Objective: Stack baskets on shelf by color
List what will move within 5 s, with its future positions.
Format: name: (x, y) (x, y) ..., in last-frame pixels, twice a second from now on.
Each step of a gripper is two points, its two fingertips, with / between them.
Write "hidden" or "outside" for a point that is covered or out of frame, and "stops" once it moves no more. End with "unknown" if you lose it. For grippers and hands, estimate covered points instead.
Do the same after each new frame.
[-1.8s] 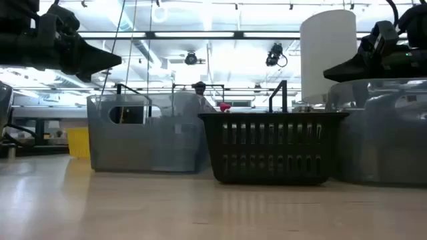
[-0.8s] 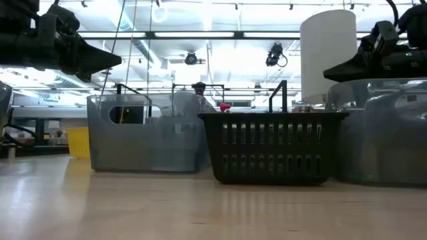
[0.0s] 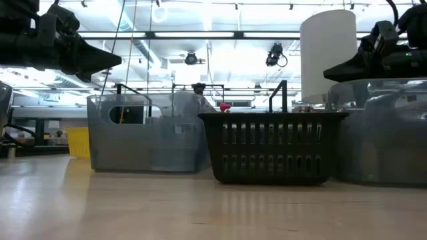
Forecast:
robot's right gripper: (323, 75)/(323, 75) (323, 75)/(323, 75) (323, 74)/(323, 75) (322, 73)/(322, 74) (322, 56)/(322, 57) (319, 76)/(319, 76) (300, 69)/(300, 70) (275, 71)/(275, 74) (251, 74)/(251, 78) (236, 65)/(235, 72) (240, 99)/(235, 110)

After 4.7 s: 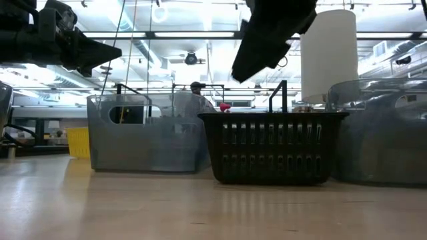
black slotted basket: (273, 147) (273, 147) (273, 147) (273, 147) (266, 147) (266, 146) (260, 145) (247, 122) (245, 90) (244, 67) (249, 77)
translucent gray bin: (151, 133) (151, 133) (151, 133) (151, 133) (151, 133) (149, 133) (137, 133) (132, 133) stops
robot's right gripper: (236, 74)/(234, 83) (230, 91)/(227, 104) (236, 91)/(230, 106) (248, 122)/(240, 131) (252, 142)/(247, 145) (255, 135)/(251, 139) (251, 131)/(249, 132) (238, 94)/(237, 97) (237, 41)/(236, 43) (238, 23)/(238, 25) (244, 37)/(244, 38)

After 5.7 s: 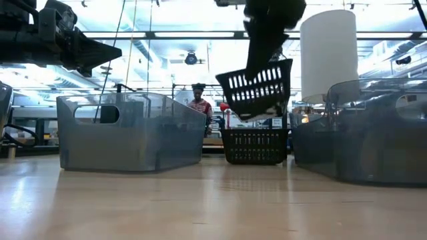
black slotted basket: (256, 91) (255, 107) (254, 124) (254, 141) (254, 142) (254, 141) (254, 139) (255, 125) (262, 95) (293, 83) (324, 70)
black slotted basket: (255, 146) (254, 146) (254, 146) (253, 147) (253, 147) (253, 145) (254, 143) (255, 128) (262, 99) (293, 86) (324, 73)
robot's right gripper: (249, 80)/(249, 80) (241, 105)/(241, 105) (243, 117)/(243, 116) (246, 119)/(246, 117) (241, 113)/(241, 111) (232, 137)/(234, 133) (238, 148)/(239, 147) (241, 131)/(241, 131) (245, 81)/(245, 82) (280, 51)/(280, 51) (315, 67)/(314, 67)

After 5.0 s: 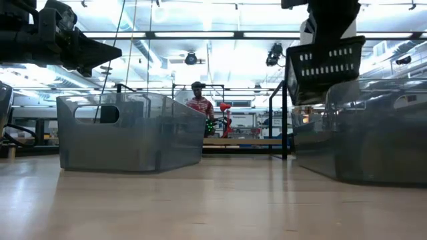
black slotted basket: (324, 70) (334, 106) (322, 114) (318, 115) (323, 130) (327, 135) (326, 139) (326, 139) (326, 140) (327, 138) (326, 126)
black slotted basket: (324, 73) (334, 109) (322, 117) (318, 118) (323, 133) (327, 139) (326, 142) (326, 142) (326, 143) (327, 141) (326, 129)
black slotted basket: (324, 147) (324, 147) (324, 147) (324, 147) (324, 147) (326, 146) (326, 145) (326, 145) (326, 145) (327, 144) (326, 132)
translucent gray bin: (378, 133) (378, 133) (378, 133) (378, 133) (378, 133) (387, 132) (395, 131) stops
robot's right gripper: (315, 67)/(314, 67) (329, 97)/(329, 97) (312, 108)/(312, 107) (307, 108)/(306, 108) (317, 128)/(316, 128) (320, 124)/(317, 124) (322, 123)/(318, 123) (324, 124)/(319, 123) (324, 144)/(320, 140) (320, 142)/(319, 142) (319, 127)/(318, 127)

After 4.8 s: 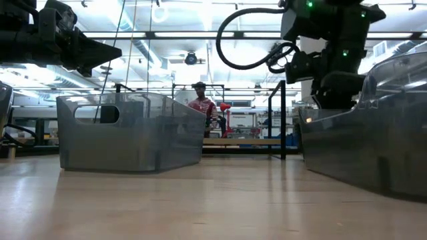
black slotted basket: (328, 135) (324, 112) (306, 75) (269, 79) (250, 102) (249, 118) (251, 121) stops
black slotted basket: (328, 138) (324, 115) (306, 78) (268, 82) (250, 104) (249, 120) (251, 123) stops
black slotted basket: (328, 141) (324, 118) (305, 81) (268, 85) (250, 107) (249, 122) (251, 125) stops
robot's right gripper: (322, 141)/(321, 140) (314, 102)/(314, 102) (297, 48)/(296, 50) (259, 40)/(258, 42) (238, 102)/(238, 102) (242, 113)/(242, 112) (244, 113)/(244, 113) (236, 86)/(237, 86) (217, 61)/(216, 64) (172, 22)/(175, 31) (99, 19)/(110, 30)

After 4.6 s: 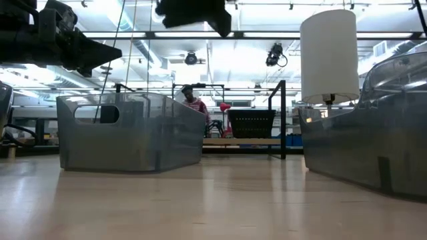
translucent gray bin: (130, 133) (130, 133) (130, 133) (142, 128) (201, 68) (278, 9) (359, 17) (384, 47) (393, 68) (397, 77) (397, 83)
robot's right gripper: (159, 14)/(163, 25) (89, 36)/(102, 47) (77, 119)/(101, 123) (113, 129)/(114, 129) (154, 42)/(154, 43) outside outside outside outside outside/(420, 1) outside

